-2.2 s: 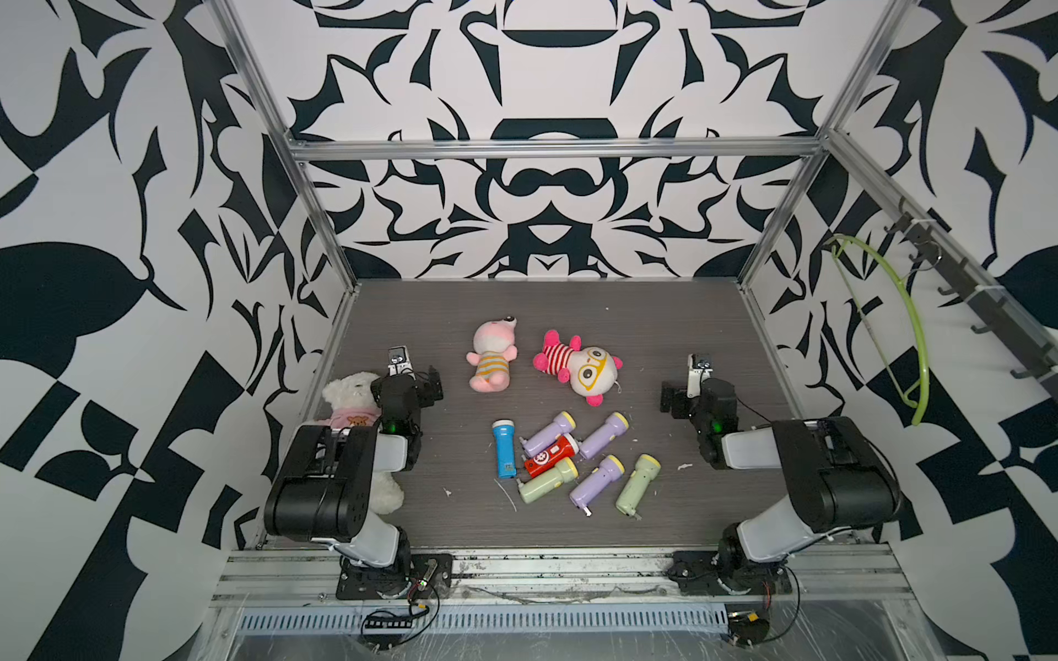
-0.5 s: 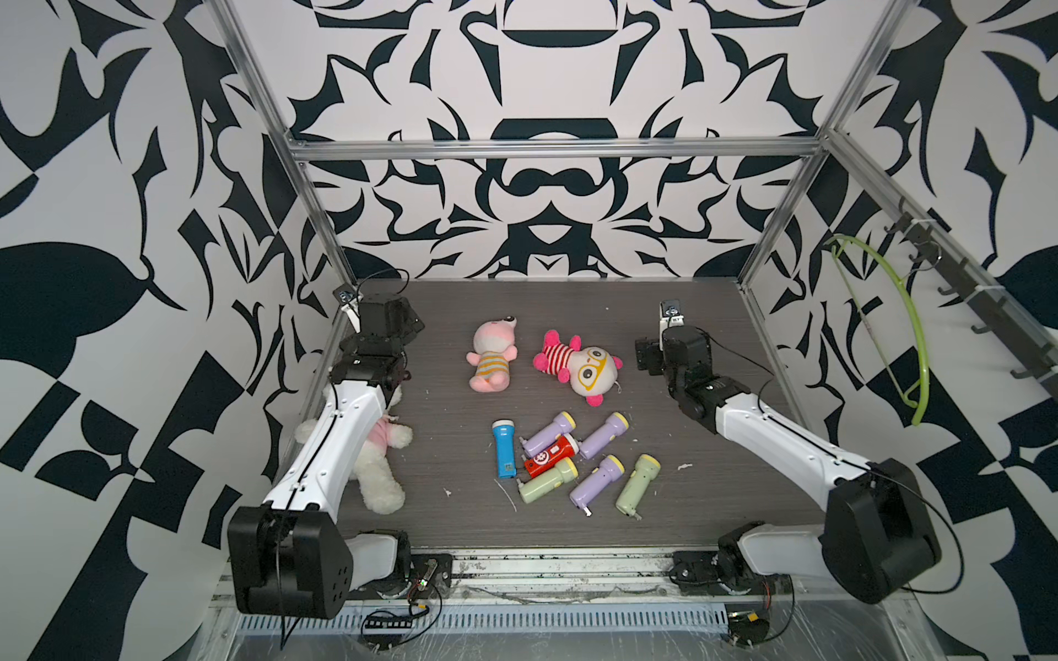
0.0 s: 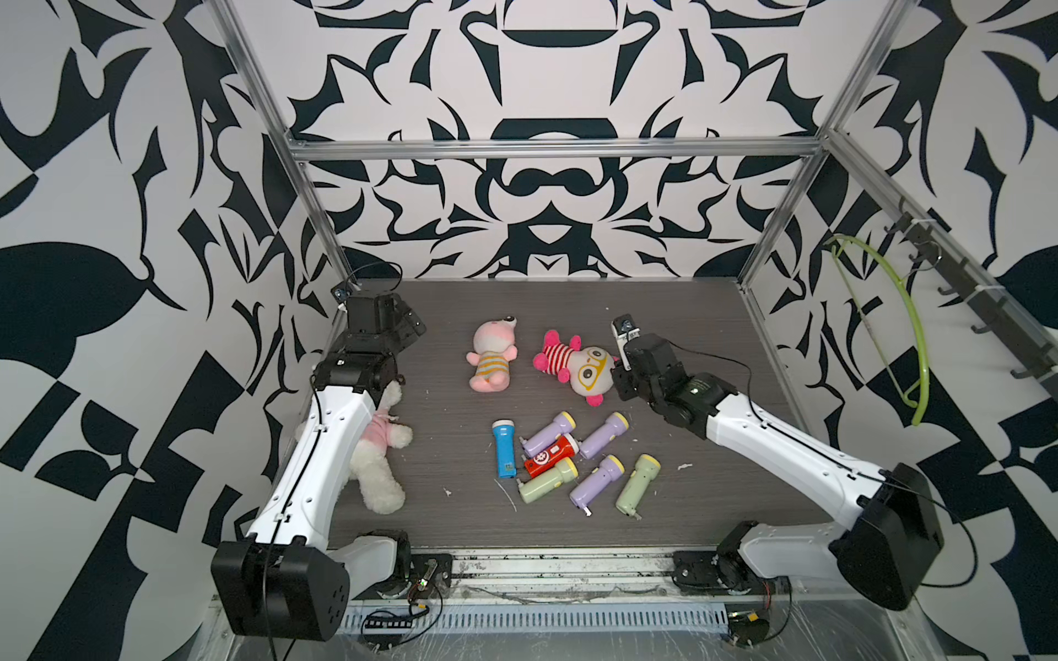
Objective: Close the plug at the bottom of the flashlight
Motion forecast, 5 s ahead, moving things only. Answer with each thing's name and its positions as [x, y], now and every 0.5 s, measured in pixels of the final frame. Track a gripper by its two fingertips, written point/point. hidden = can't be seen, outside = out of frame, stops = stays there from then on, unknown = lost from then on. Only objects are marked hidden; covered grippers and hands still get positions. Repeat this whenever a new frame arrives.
robot's left gripper: [372, 338]/[408, 313] [423, 381]/[438, 373] [444, 413]/[455, 407] [452, 416]/[461, 410] [421, 408]/[446, 392] [404, 403]/[433, 384] [422, 404]/[433, 397] [482, 458]/[493, 453] [495, 471]/[504, 466] [483, 476]/[492, 468] [470, 464]/[479, 454]
robot's right gripper: [615, 362]/[626, 358] [557, 418]/[558, 418] [526, 459]/[526, 459] [510, 462]/[510, 462] [495, 470]/[495, 470] [469, 463]/[469, 463] [487, 400]/[487, 400] [488, 387]/[488, 387] [483, 395]/[483, 395] [481, 415]/[481, 415] [494, 435]/[494, 435]

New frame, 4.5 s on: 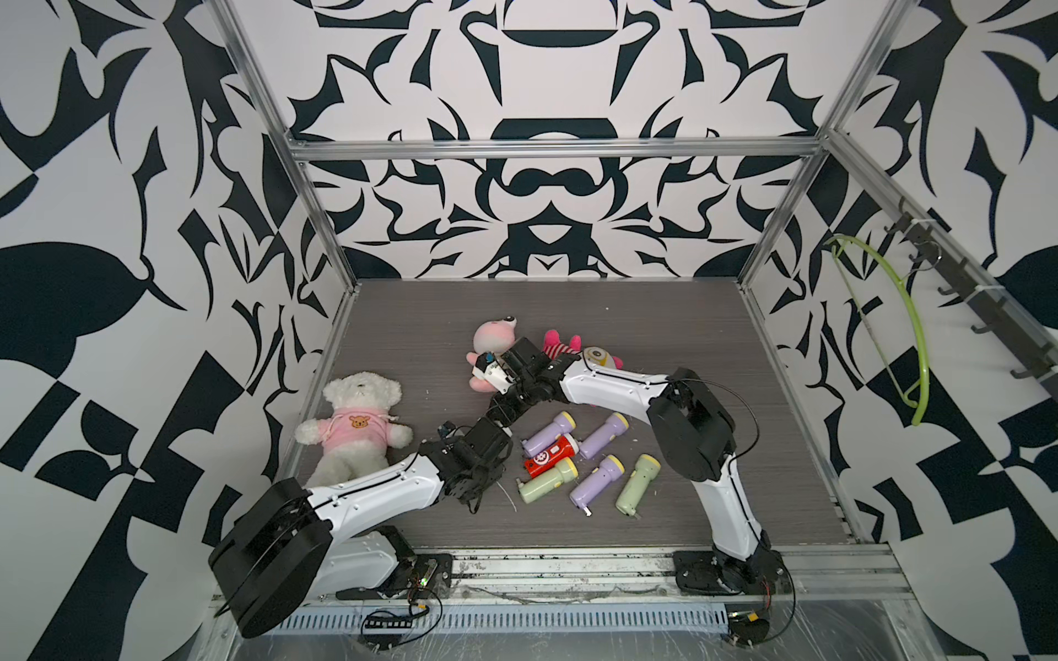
blue flashlight: hidden hidden [488, 446] [487, 446] [486, 446] [496, 447] [497, 448] [493, 413] [489, 365] [494, 387] [522, 410]
robot's left gripper: [483, 477]/[492, 469] [472, 465]/[481, 455] [465, 446]/[474, 436] [454, 429]/[474, 408] [467, 430]/[487, 415] [482, 447]/[504, 436] [488, 442]/[504, 436] [489, 418]/[503, 414] [482, 355]/[498, 353] [493, 371]/[508, 377] [526, 392]/[535, 406]
robot's right gripper: [481, 414]/[481, 414] [493, 434]/[493, 434] [489, 451]/[489, 451] [494, 439]/[494, 439] [540, 386]/[543, 383] [563, 365]/[568, 362] [569, 367]/[574, 364] [570, 368]/[576, 364] [571, 370]/[577, 367] [570, 366]/[576, 362] [552, 373]/[558, 360]

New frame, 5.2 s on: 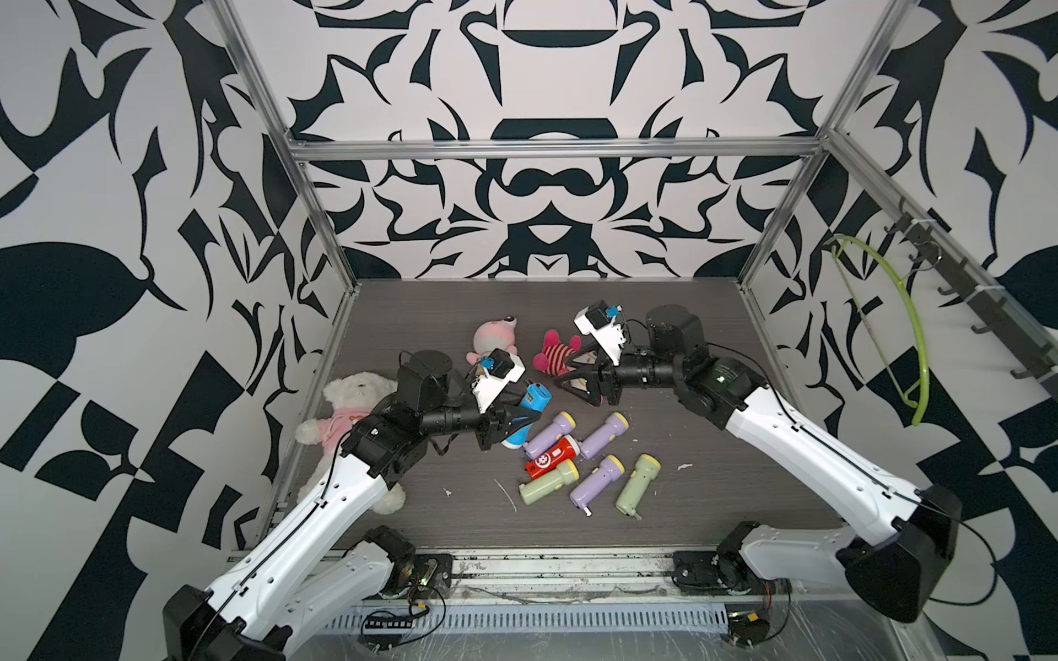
blue flashlight: [526, 416] [531, 426] [534, 428] [534, 431] [534, 430] [532, 430] [529, 430] [529, 428] [513, 394] [483, 410] [469, 424]
robot's left gripper: [532, 399]/[539, 413] [540, 410]/[542, 429] [546, 411]/[547, 430] [546, 415]/[546, 435] [546, 416]/[546, 434] [545, 415]/[545, 433] [542, 413]/[543, 432] [541, 412]/[541, 432] [521, 376]/[530, 390] [474, 386]/[490, 389] [459, 417]/[474, 417]
robot's right gripper: [556, 381]/[564, 361] [571, 395]/[570, 370] [569, 410]/[569, 380] [550, 429]/[552, 394] [549, 422]/[550, 392] [550, 415]/[551, 402] [557, 412]/[557, 412] [572, 422]/[572, 402] [557, 421]/[558, 400] [561, 410]/[566, 393] [604, 388]/[616, 374]

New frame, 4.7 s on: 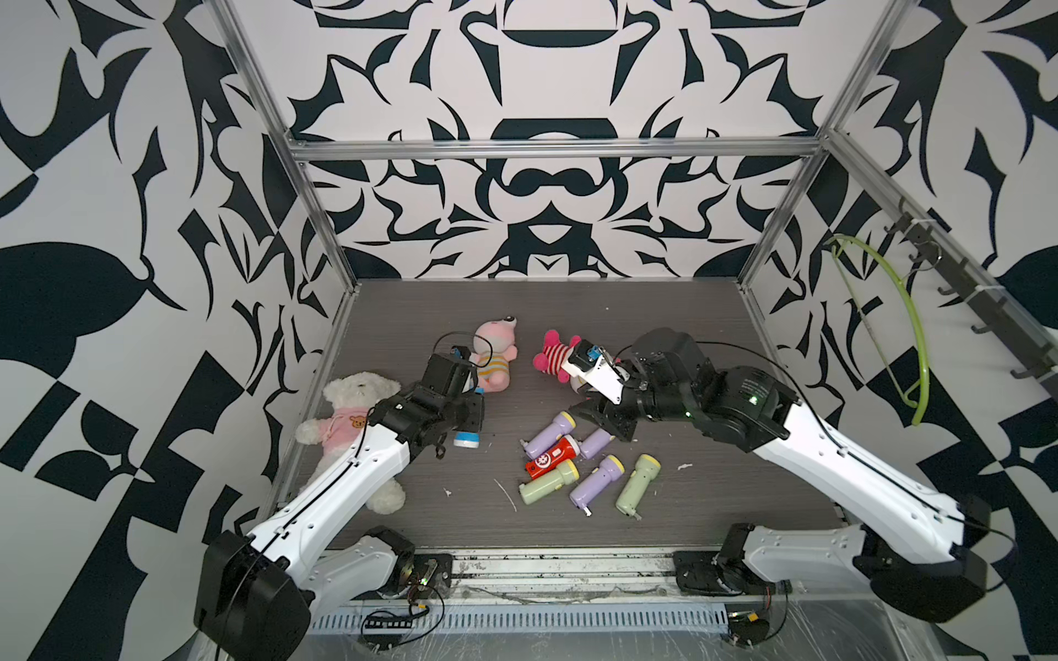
robot's left gripper: [465, 404]/[480, 406] [462, 422]/[477, 420] [466, 425]/[482, 423] [458, 426]/[482, 423] [458, 405]/[479, 401] [494, 416]/[510, 416] [514, 436]/[528, 436] [509, 443]/[524, 443] [502, 440]/[516, 440] [487, 439]/[504, 439] [487, 441]/[504, 441]
robot's right gripper: [569, 408]/[577, 391] [615, 388]/[628, 377] [637, 389]/[652, 381] [638, 395]/[654, 388] [606, 414]/[627, 403] [575, 432]/[590, 423] [546, 426]/[546, 426] [535, 445]/[535, 445] [533, 445]/[533, 445] [525, 450]/[525, 450] [517, 424]/[517, 424]

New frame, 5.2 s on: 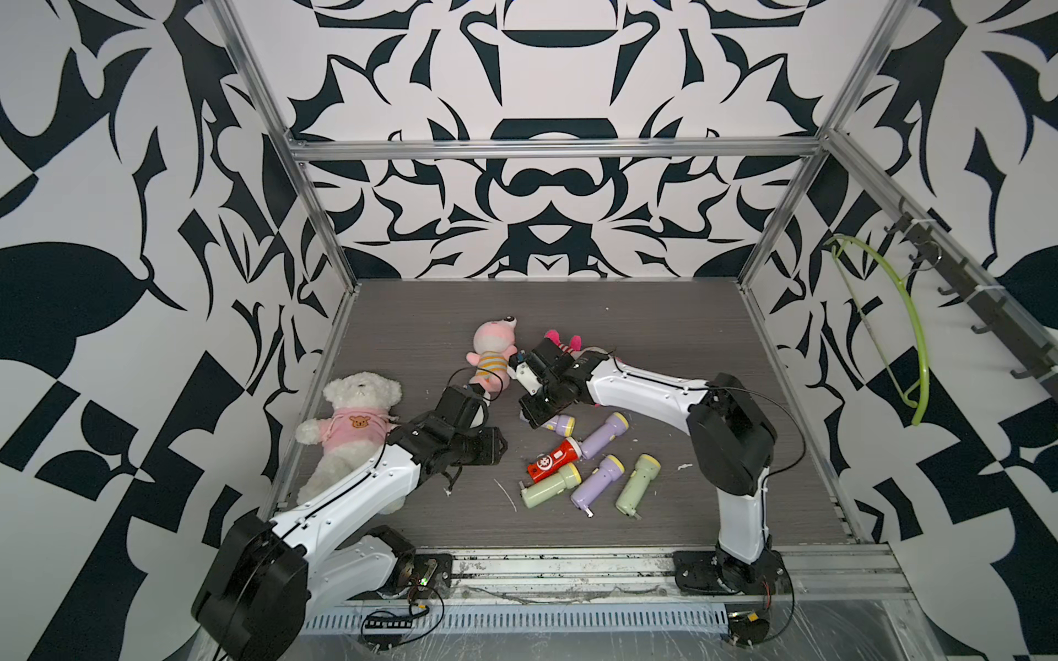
robot's left gripper: [489, 447]/[507, 446] [505, 440]/[521, 439] [511, 441]/[528, 440] [518, 441]/[534, 439] [528, 433]/[544, 430] [534, 427]/[550, 424] [534, 423]/[550, 421] [537, 413]/[556, 412] [544, 421]/[563, 425] [549, 419]/[562, 422] [539, 393]/[553, 398]
robot's right gripper: [518, 412]/[518, 412] [549, 393]/[549, 393] [559, 376]/[559, 376] [558, 394]/[558, 394] [560, 409]/[560, 409] [553, 422]/[553, 422] [544, 428]/[544, 428] [566, 405]/[566, 404] [608, 399]/[608, 399] [634, 403]/[634, 403] [627, 405]/[628, 405]

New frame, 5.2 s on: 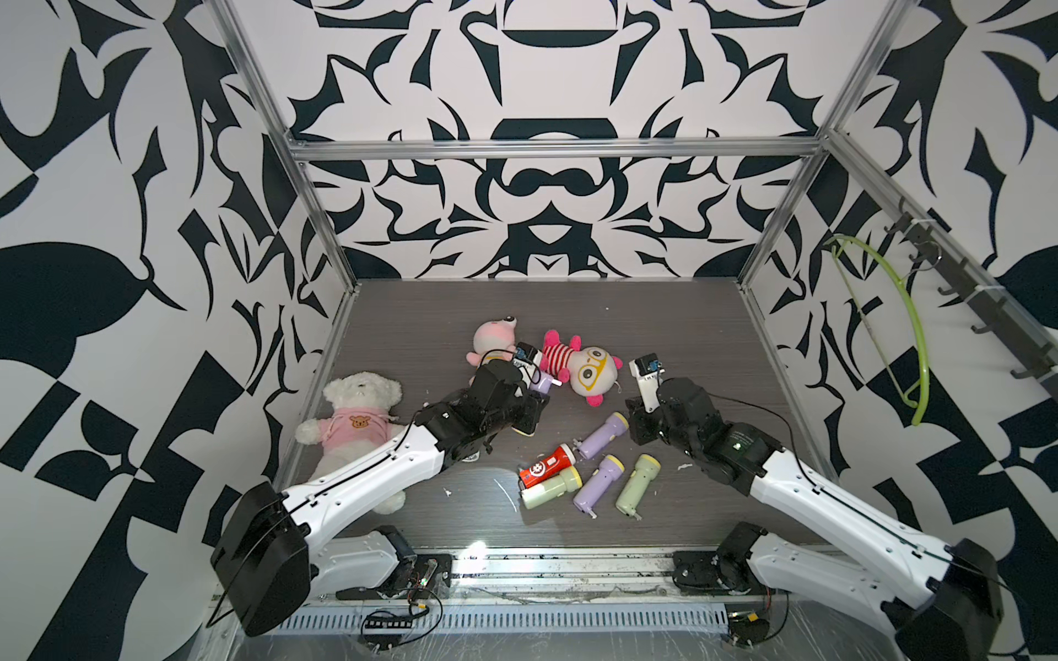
purple flashlight with yellow rim: [536, 402] [534, 403] [534, 396] [536, 392] [537, 391] [536, 394] [538, 390] [534, 387] stops
robot's left gripper: [533, 392]/[547, 398] [534, 394]/[548, 399] [531, 383]/[546, 383] [535, 382]/[549, 380] [534, 380]/[548, 377] [518, 376]/[545, 375] [479, 408]/[510, 407] [504, 397]/[531, 408] [484, 393]/[508, 401] [500, 395]/[522, 404] [508, 395]/[527, 407]
robot's right gripper: [622, 402]/[622, 402] [570, 400]/[584, 392] [529, 425]/[552, 407] [521, 419]/[542, 405] [522, 414]/[535, 406] [519, 421]/[531, 416] [531, 415]/[542, 412] stops

